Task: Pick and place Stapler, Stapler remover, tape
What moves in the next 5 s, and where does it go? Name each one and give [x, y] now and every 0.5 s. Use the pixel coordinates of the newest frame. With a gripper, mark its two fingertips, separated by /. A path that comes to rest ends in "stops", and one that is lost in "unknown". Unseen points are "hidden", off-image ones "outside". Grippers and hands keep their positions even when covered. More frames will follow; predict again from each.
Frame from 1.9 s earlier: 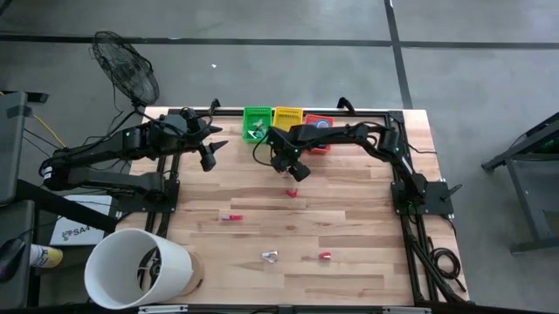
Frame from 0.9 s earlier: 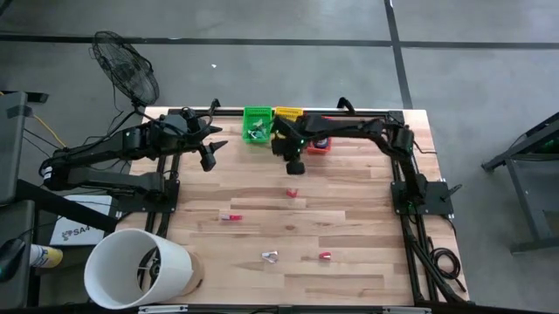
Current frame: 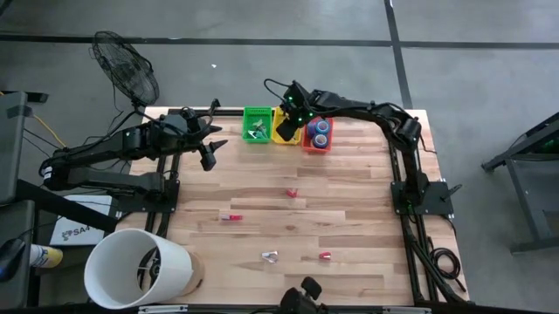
robot's left gripper: [221, 130]/[227, 141] [221, 130]/[227, 141] [223, 132]/[227, 143] [225, 136]/[228, 148] [225, 137]/[228, 149] [224, 141]/[227, 153] [221, 147]/[223, 159] [218, 153]/[218, 165] stops
robot's right gripper: [283, 128]/[285, 125] [282, 131]/[289, 125] [297, 140]/[303, 130] [318, 166]/[325, 154] [318, 203]/[323, 187] [323, 237]/[326, 219] [322, 262]/[324, 244] [322, 262]/[323, 245] [324, 265]/[325, 248] [327, 267]/[327, 252] [328, 266]/[328, 256]

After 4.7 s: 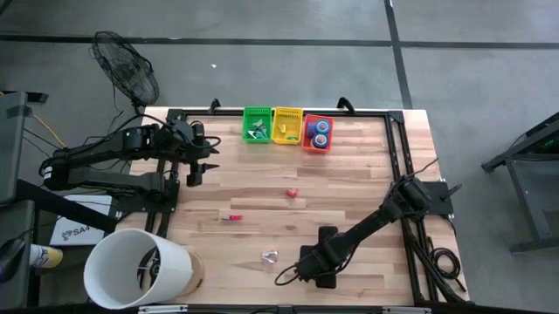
robot's left gripper: [218, 154]/[218, 166] [217, 154]/[217, 167] [218, 154]/[217, 166] [228, 153]/[226, 166] [231, 142]/[231, 155] [228, 137]/[231, 150] [228, 137]/[231, 148] [231, 159]/[231, 170] [220, 193]/[217, 203] [221, 203]/[218, 214] [222, 206]/[220, 216]
robot's right gripper: [328, 268]/[328, 255] [328, 265]/[328, 260] [304, 248]/[305, 245] [269, 203]/[270, 200] [279, 145]/[281, 142] [286, 130]/[288, 129] [285, 133]/[291, 128] [288, 124]/[297, 115] [307, 108]/[317, 98] stops

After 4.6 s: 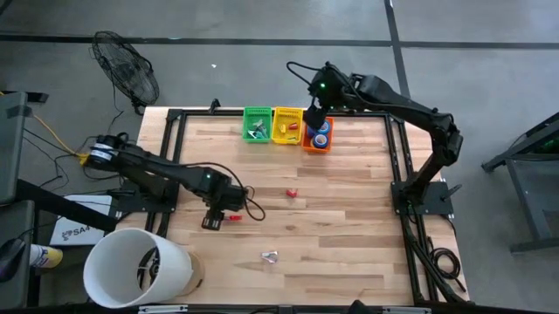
slim pink stapler: [231, 218] [231, 218] [231, 218] [231, 218] hidden hidden hidden [258, 173] [261, 160] [267, 140] [271, 143]
robot's left gripper: [223, 204]/[220, 214] [222, 207]/[220, 217] [223, 211]/[221, 222] [223, 211]/[220, 221] [224, 210]/[222, 220] [223, 213]/[222, 221] [223, 214]/[223, 218] [244, 191]/[244, 194] [262, 148]/[262, 152] [269, 136]/[269, 142] [275, 142]/[274, 148]
robot's right gripper: [310, 109]/[320, 98] [308, 112]/[318, 101] [308, 112]/[318, 101] [307, 114]/[316, 103] [307, 114]/[316, 103] [307, 114]/[316, 103] [307, 115]/[316, 103] [303, 128]/[309, 113] [293, 133]/[297, 114] [282, 152]/[281, 128] [264, 161]/[264, 137]

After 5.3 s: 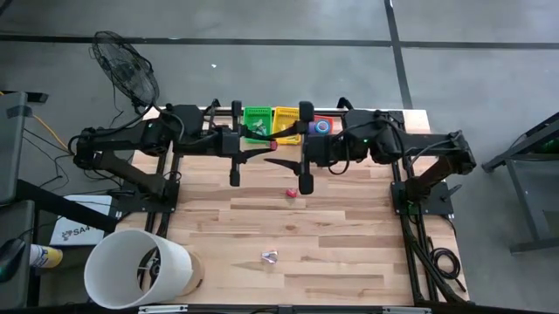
slim pink stapler: [273, 145] [273, 145] [274, 139] [282, 111] [282, 101] hidden hidden [288, 134] stops
robot's left gripper: [275, 142]/[275, 148] [275, 142]/[275, 148] [274, 132]/[274, 145] [265, 127]/[267, 145] [256, 130]/[258, 148] [254, 132]/[256, 149] [252, 133]/[254, 150] [251, 140]/[251, 157] [253, 168]/[248, 183] [254, 206]/[247, 218] [257, 224]/[250, 236]
robot's right gripper: [265, 159]/[265, 139] [265, 151]/[265, 146] [266, 145]/[266, 139] [279, 111]/[281, 107] [280, 104]/[282, 101] [280, 115]/[283, 113] [281, 118]/[285, 116] [280, 124]/[289, 116] [303, 121]/[312, 110] [326, 131]/[337, 119] [327, 150]/[339, 139]

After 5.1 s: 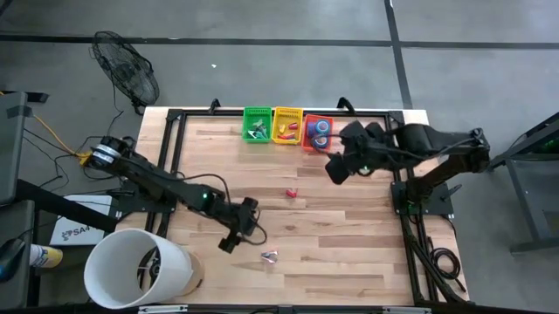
silver-pink staple remover: [270, 256] [270, 256] [270, 256] [270, 256] [270, 256] [274, 249] [284, 216] [277, 154] [261, 123] [258, 121] hidden
robot's left gripper: [257, 227]/[250, 240] [266, 238]/[257, 258] [269, 241]/[262, 261] [269, 241]/[264, 262] [269, 244]/[266, 258] [271, 248]/[270, 253] [282, 221]/[284, 225] [273, 156]/[276, 159] [258, 124]/[261, 126] [250, 122]/[257, 126] [256, 117]/[266, 124]
robot's right gripper: [328, 155]/[341, 143] [329, 178]/[340, 165] [332, 189]/[342, 173] [334, 192]/[343, 175] [335, 190]/[345, 173] [336, 191]/[345, 173] [337, 191]/[346, 175] [334, 177]/[345, 162] [332, 164]/[345, 151] [332, 152]/[346, 140] [333, 138]/[348, 127]

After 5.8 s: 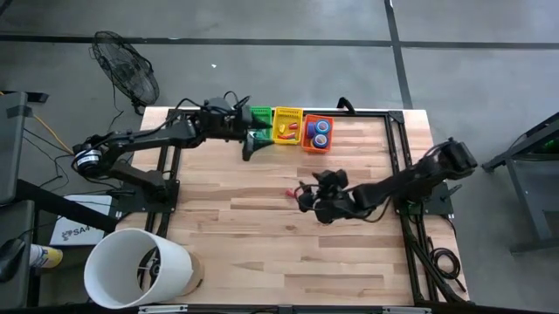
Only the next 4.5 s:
robot's left gripper: [272, 127]/[274, 142] [260, 133]/[253, 151] [249, 135]/[241, 153] stops
robot's right gripper: [300, 181]/[312, 173] [279, 196]/[288, 190] [282, 207]/[289, 202] [289, 214]/[300, 207] [286, 204]/[297, 198] [291, 212]/[302, 206] [293, 204]/[303, 199] [291, 202]/[304, 196] [287, 195]/[300, 188] [290, 193]/[297, 189]

